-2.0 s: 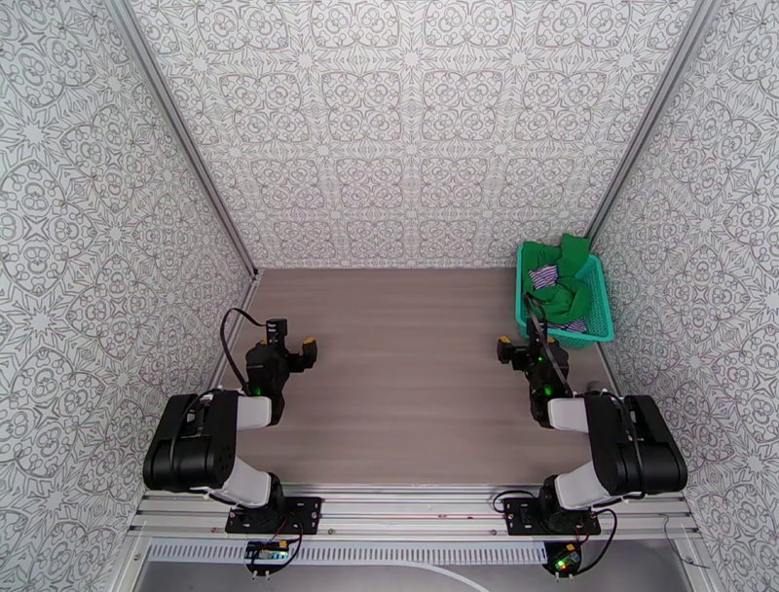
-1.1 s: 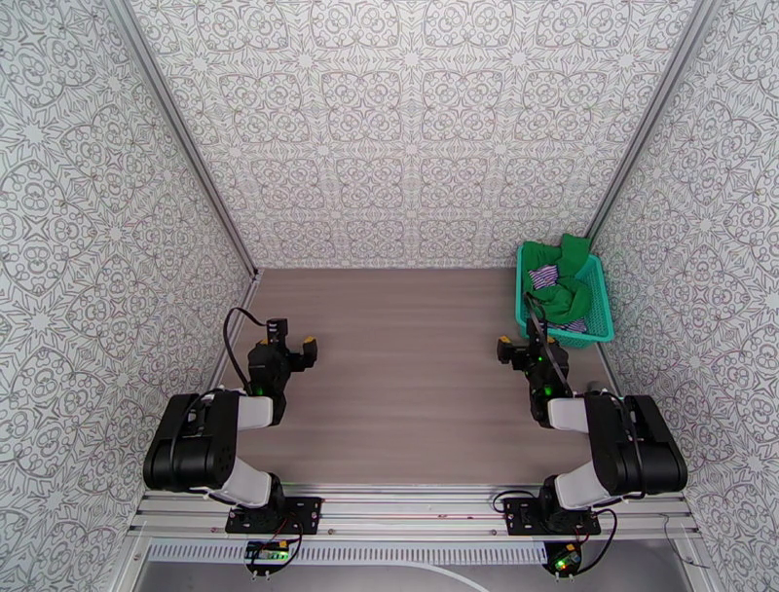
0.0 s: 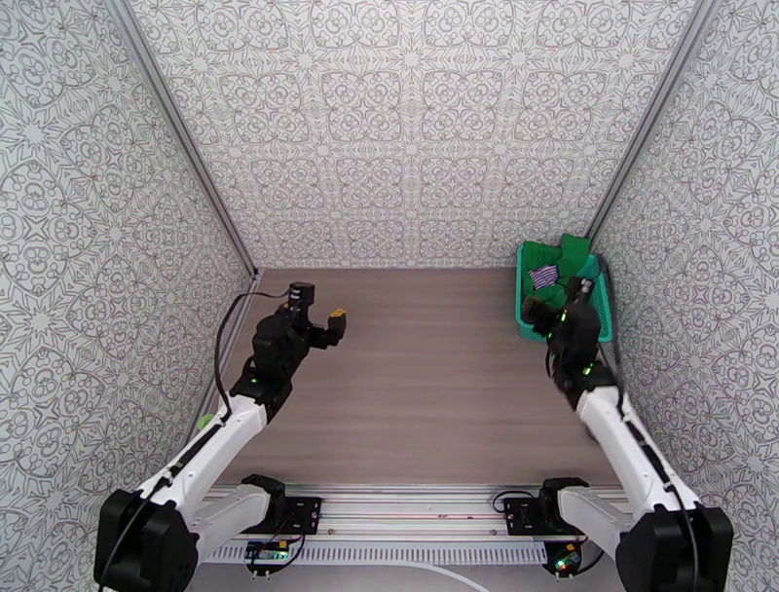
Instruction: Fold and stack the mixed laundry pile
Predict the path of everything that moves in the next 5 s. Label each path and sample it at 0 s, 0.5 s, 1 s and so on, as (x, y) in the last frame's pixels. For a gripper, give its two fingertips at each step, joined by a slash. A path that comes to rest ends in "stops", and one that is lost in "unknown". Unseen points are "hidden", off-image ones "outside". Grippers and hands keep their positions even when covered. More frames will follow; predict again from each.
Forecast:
green t-shirt: (556, 281) (556, 281) (556, 281) (556, 281) (558, 278) (567, 276) (564, 268) (489, 240) (426, 351) stops
left gripper: (340, 311)/(288, 305) (391, 345)/(370, 328) (401, 351)/(384, 334) (405, 351)/(389, 335) (406, 351)/(390, 335) (409, 349)/(394, 334) (413, 347)/(397, 334) (392, 329)/(370, 315) (382, 341)/(363, 331) (388, 375)/(377, 358) (389, 365)/(383, 354)
right gripper: (528, 301)/(572, 296) (547, 277)/(568, 268) (547, 290)/(565, 283) (550, 301)/(564, 298) (557, 296)/(563, 293) (573, 271)/(577, 268) (571, 242)/(575, 239) (519, 195)/(525, 188) (446, 329)/(449, 324) (464, 342)/(470, 328) (455, 353)/(459, 342)

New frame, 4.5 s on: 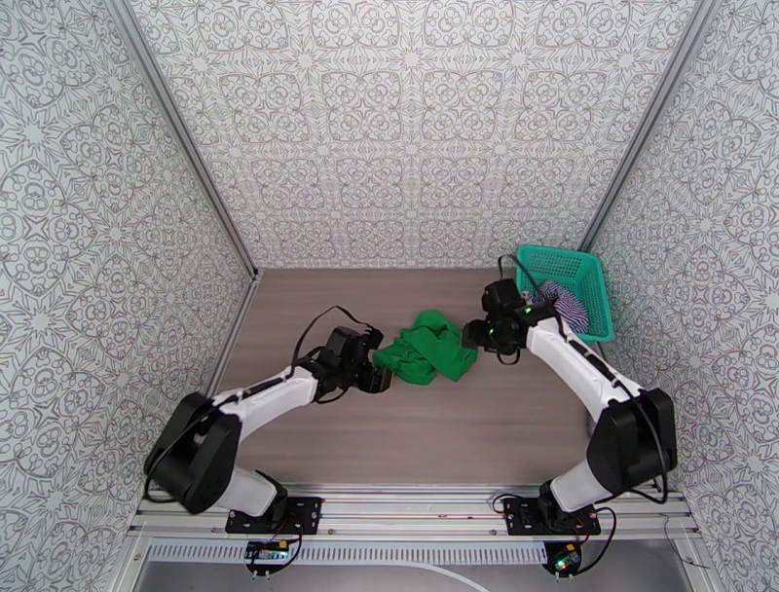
green t-shirt: (427, 348) (425, 348) (422, 347) (431, 315) (441, 284) (427, 320) (425, 332) (425, 338) (421, 340) (415, 341) (409, 343)
left gripper: (388, 375)/(377, 358) (389, 365)/(383, 354) (389, 356)/(388, 350) (359, 320)/(357, 315) (329, 284)/(325, 280) (322, 269)/(318, 265) (324, 301)/(310, 298) (329, 346)/(302, 344) (330, 368)/(303, 363) (329, 373)/(311, 365) (333, 372)/(322, 361)
right gripper: (464, 342)/(470, 328) (455, 353)/(459, 342) (446, 364)/(448, 357) (476, 315)/(478, 309) (506, 267)/(509, 261) (494, 290)/(497, 284) (485, 322)/(489, 314) (476, 356)/(482, 345) (455, 368)/(461, 356) (426, 365)/(431, 355) (407, 363)/(411, 355)

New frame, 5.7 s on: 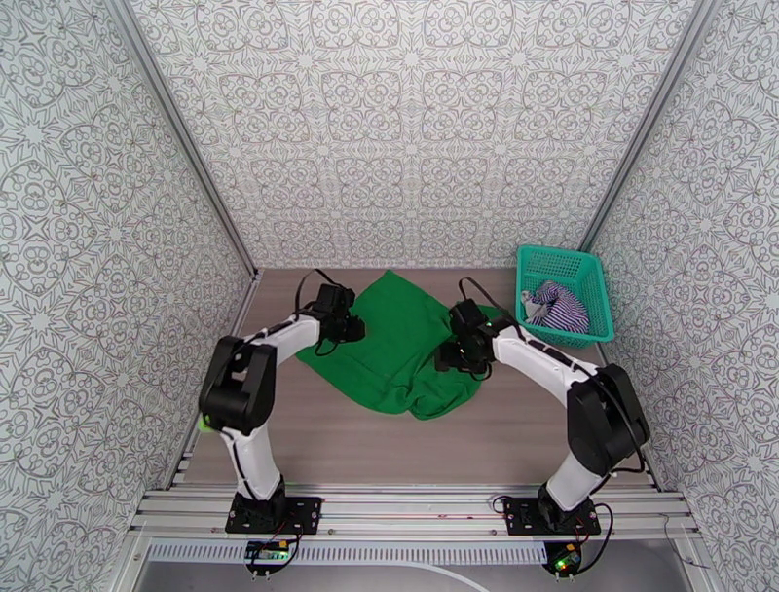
green t-shirt: (400, 351) (393, 353) (388, 365) (389, 370) (390, 371) (390, 372) (387, 373) (384, 375) (383, 374) (393, 366) (421, 349)
left gripper: (362, 333)/(352, 324) (330, 361)/(323, 352) (334, 337)/(323, 328) (345, 308)/(333, 302) (354, 304)/(341, 302) (349, 310)/(334, 310) (339, 312)/(319, 313) (329, 314)/(304, 316) (323, 309)/(308, 310) (295, 302)/(290, 301) (234, 292)/(229, 289)
right gripper: (437, 365)/(442, 357) (447, 381)/(450, 373) (453, 351)/(460, 341) (457, 321)/(469, 317) (457, 314)/(475, 320) (457, 316)/(474, 322) (458, 315)/(473, 321) (459, 314)/(472, 319) (457, 307)/(465, 309) (495, 291)/(500, 293) (595, 268)/(601, 269)

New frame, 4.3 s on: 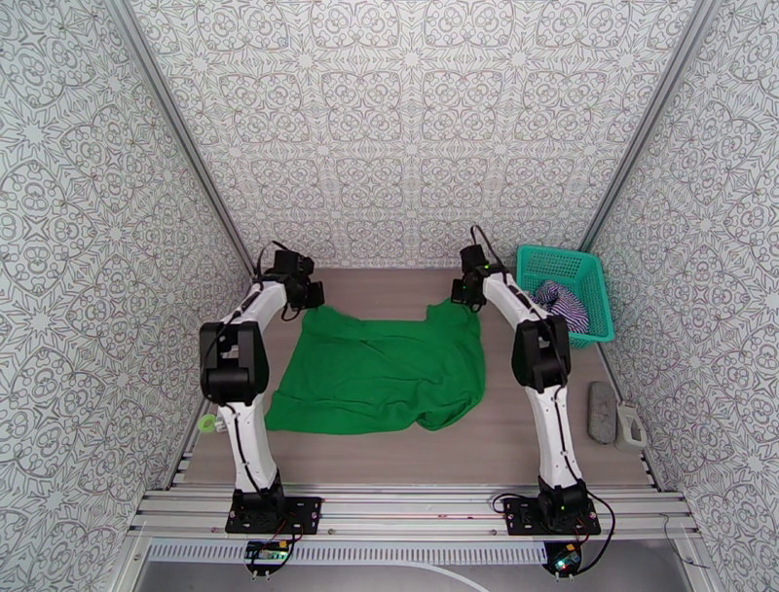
green t-shirt: (382, 373) (410, 356) (438, 339) (456, 330) (438, 354) (419, 379) (411, 389) (410, 385) (403, 367) (403, 359) (403, 359)
left gripper: (319, 306)/(314, 306) (258, 296)/(253, 294) (198, 287)/(192, 281) (163, 280)/(155, 273) (227, 284)/(213, 279) (291, 288)/(271, 285) (325, 308)/(308, 304) (336, 327)/(326, 320) (332, 301)/(324, 296) (327, 294)/(318, 289) (340, 334)/(332, 325)
right gripper: (455, 301)/(460, 302) (555, 277)/(561, 278) (654, 254)/(661, 254) (713, 239)/(721, 239) (609, 260)/(619, 258) (504, 280)/(518, 277) (456, 310)/(467, 304) (445, 334)/(452, 325) (437, 308)/(444, 301) (444, 306)/(452, 297) (436, 397)/(441, 385)

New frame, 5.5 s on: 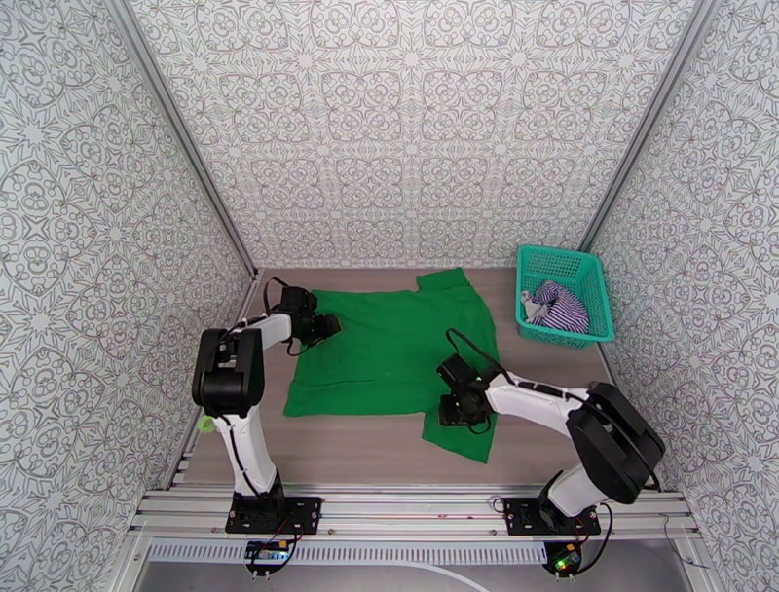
left gripper: (338, 328)/(332, 319) (340, 326)/(333, 318) (326, 362)/(320, 353) (313, 398)/(306, 389) (314, 404)/(306, 394) (306, 419)/(307, 404) (314, 368)/(313, 354) (325, 319)/(319, 309) (325, 310)/(320, 302) stops
right gripper: (441, 421)/(446, 410) (450, 428)/(455, 417) (437, 406)/(442, 394) (424, 384)/(428, 372) (437, 362)/(443, 351) (448, 343)/(454, 333) (438, 341)/(444, 330) (385, 380)/(383, 367) (351, 417)/(343, 403) (354, 422)/(345, 409) (371, 412)/(363, 399)

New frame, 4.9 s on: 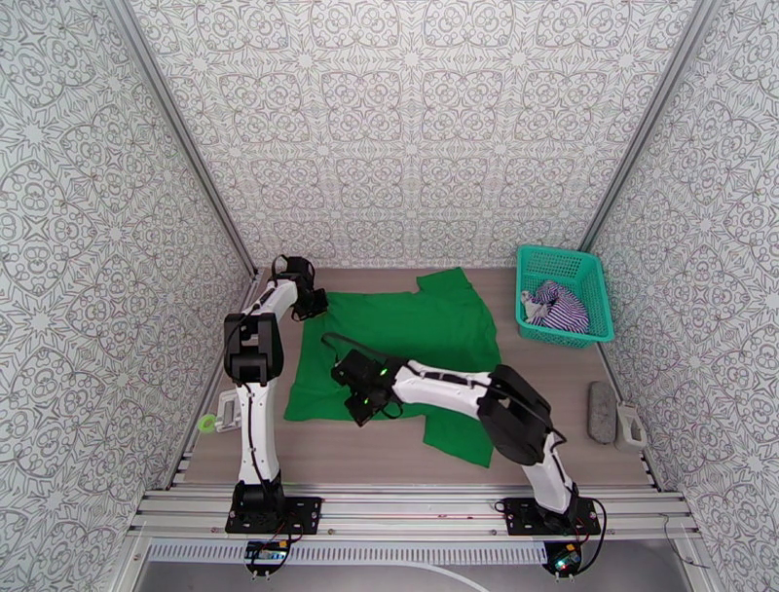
left gripper: (325, 307)/(320, 300) (327, 307)/(320, 301) (323, 307)/(315, 302) (316, 308)/(307, 301) (308, 309)/(299, 301) (306, 329)/(297, 319) (307, 362)/(298, 349) (308, 394)/(299, 379) (307, 392)/(301, 384) (302, 388)/(299, 383) (297, 395)/(293, 389)
right gripper: (358, 424)/(348, 410) (424, 363)/(424, 351) (454, 337)/(459, 326) (461, 335)/(467, 323) (468, 332)/(475, 320) (473, 352)/(481, 339) (477, 387)/(486, 372) (481, 422)/(491, 405) (484, 426)/(489, 418) (487, 423)/(490, 417) (494, 424)/(497, 418)

